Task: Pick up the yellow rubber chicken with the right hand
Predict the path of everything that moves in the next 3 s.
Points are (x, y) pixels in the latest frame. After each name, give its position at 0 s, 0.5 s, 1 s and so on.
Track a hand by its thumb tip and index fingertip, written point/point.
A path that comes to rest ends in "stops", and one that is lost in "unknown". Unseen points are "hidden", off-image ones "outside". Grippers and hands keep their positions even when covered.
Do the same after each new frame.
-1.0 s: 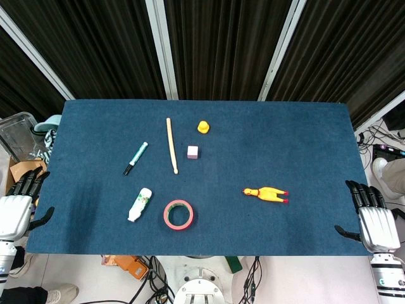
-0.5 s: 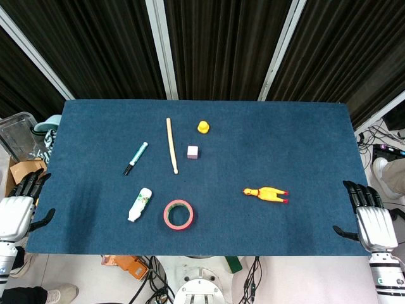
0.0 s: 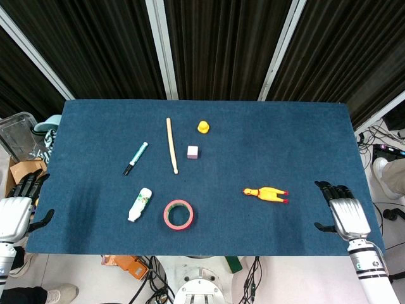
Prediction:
yellow rubber chicken: (267, 194) (267, 194) (267, 194) (267, 194) (267, 194) (265, 189) (270, 177)
right robot hand: (315, 224)/(315, 182) (289, 212)/(283, 177) (277, 210)/(270, 181) (266, 206)/(261, 182) (261, 202)/(258, 182) (258, 195)/(258, 179) (263, 181)/(266, 167)

